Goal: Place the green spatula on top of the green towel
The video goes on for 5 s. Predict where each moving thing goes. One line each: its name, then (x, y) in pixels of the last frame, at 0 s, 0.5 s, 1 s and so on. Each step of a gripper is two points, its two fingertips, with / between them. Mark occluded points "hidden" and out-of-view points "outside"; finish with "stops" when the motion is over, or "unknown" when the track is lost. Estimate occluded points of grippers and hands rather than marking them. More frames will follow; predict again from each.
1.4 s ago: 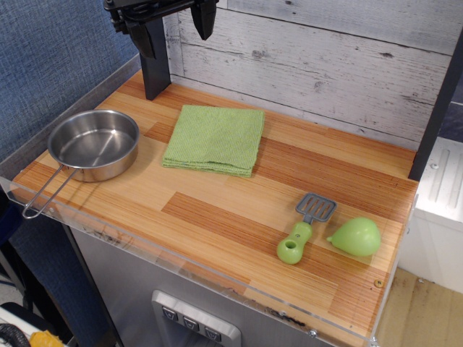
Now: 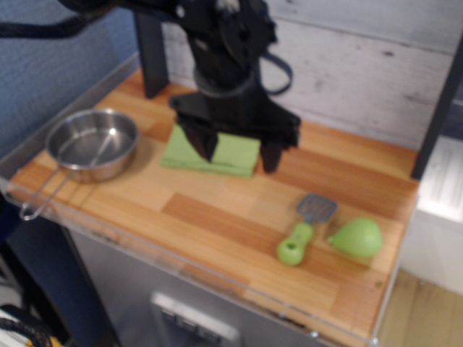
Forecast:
green spatula with gray head: (306, 228) (306, 228) (306, 228) (301, 223) (291, 213) (275, 184) (246, 108) (210, 62) (201, 84) (203, 98) (205, 112)
black robot gripper: (208, 161)/(270, 173) (228, 204)/(289, 219) (247, 247)/(308, 266) (256, 260)/(301, 273) (253, 250)/(283, 256) (239, 224)/(271, 227) (220, 147)/(252, 145) (187, 98)/(216, 93) (179, 115)/(206, 111) (176, 130)/(211, 125) (173, 145)/(215, 140)

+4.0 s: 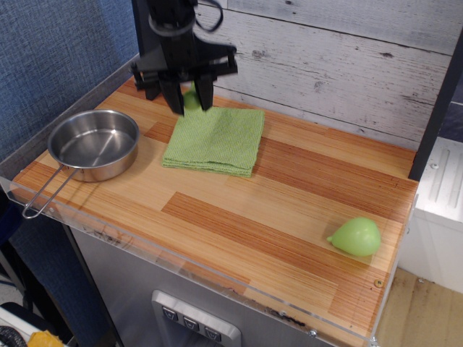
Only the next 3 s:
green spatula with gray head: (201, 84) (203, 98) (205, 112) (206, 124) stops
black robot gripper: (179, 115)/(206, 111) (176, 130)/(211, 125) (173, 145)/(215, 140) (169, 148)/(219, 142) (164, 101)/(221, 90) (158, 91)/(216, 81) (152, 81)/(211, 72)

